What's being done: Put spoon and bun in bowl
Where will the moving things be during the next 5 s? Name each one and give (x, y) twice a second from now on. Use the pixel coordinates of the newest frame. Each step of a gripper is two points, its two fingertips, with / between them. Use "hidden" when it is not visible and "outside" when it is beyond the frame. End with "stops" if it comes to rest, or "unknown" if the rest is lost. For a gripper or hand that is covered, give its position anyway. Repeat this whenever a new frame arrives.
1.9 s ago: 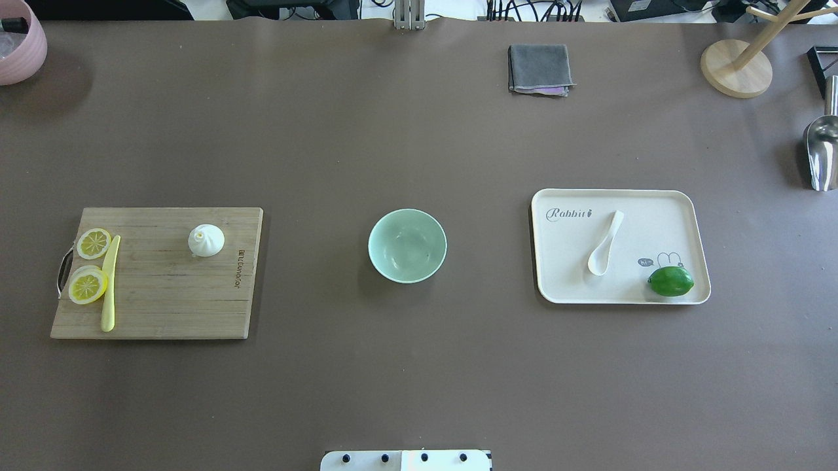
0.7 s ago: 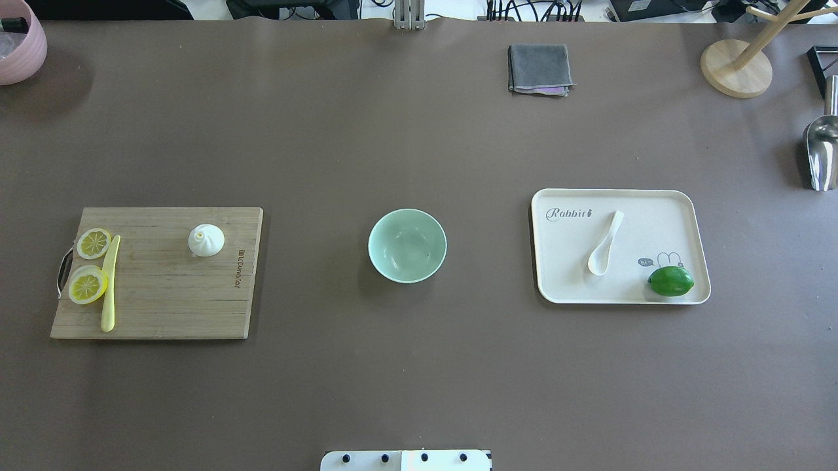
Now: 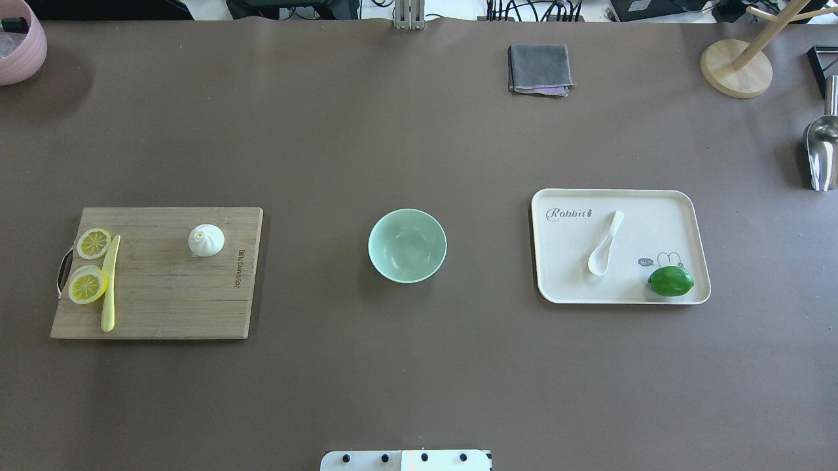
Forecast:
white ceramic spoon: (604, 246) (604, 246) (604, 246) (604, 246) (604, 246) (604, 246) (604, 246) (600, 248) (537, 240) (469, 231) (417, 237)
robot's left gripper: outside outside outside outside outside/(7, 169) outside/(8, 174) stops
robot's right gripper: outside outside (832, 185)/outside (727, 195)/(771, 198) (625, 216)/(668, 224) (598, 234)/(635, 244) (590, 232)/(620, 241) (601, 237)/(606, 238) (583, 227)/(586, 228) (494, 202)/(497, 203) (431, 217)/(435, 220)

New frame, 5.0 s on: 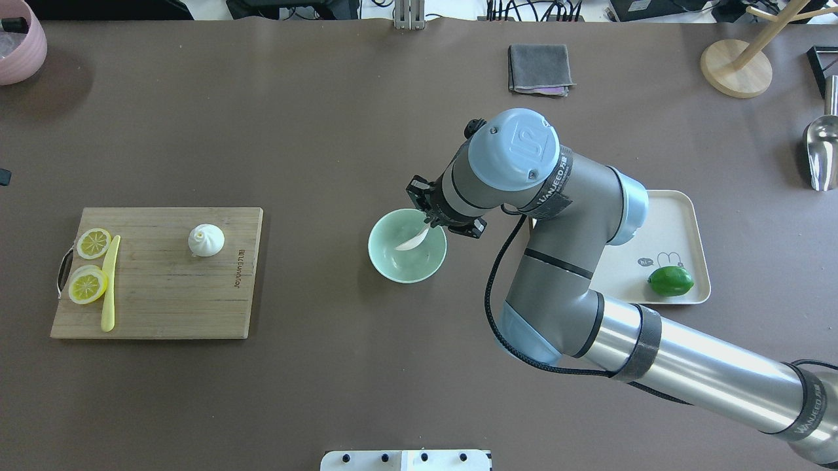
white steamed bun: (206, 239) (206, 239) (206, 239) (206, 239) (206, 239) (223, 238) (293, 222) (381, 227) (389, 244) stops
robot's left gripper: outside/(7, 179) outside/(29, 178) (72, 205)/(116, 203) (143, 227)/(189, 227) (183, 246)/(226, 249) (207, 247)/(219, 248) (286, 232)/(292, 232) (378, 236)/(382, 237) (377, 237)/(408, 239) (251, 201)/(295, 211) (82, 165)/(124, 179)
robot's right gripper: (430, 218)/(435, 221) (427, 203)/(454, 221) (493, 183)/(539, 208) (559, 178)/(607, 197) (596, 173)/(645, 190) (608, 174)/(658, 190) (635, 173)/(685, 188) (683, 175)/(735, 186) (698, 176)/(749, 187) (734, 178)/(787, 185) (833, 186)/outside

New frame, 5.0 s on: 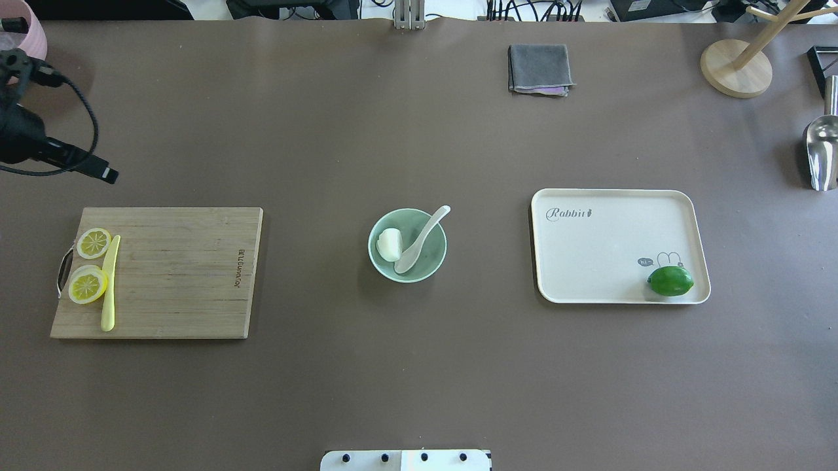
robot's left gripper: (72, 165)/(114, 179) outside outside outside outside outside outside outside outside outside outside

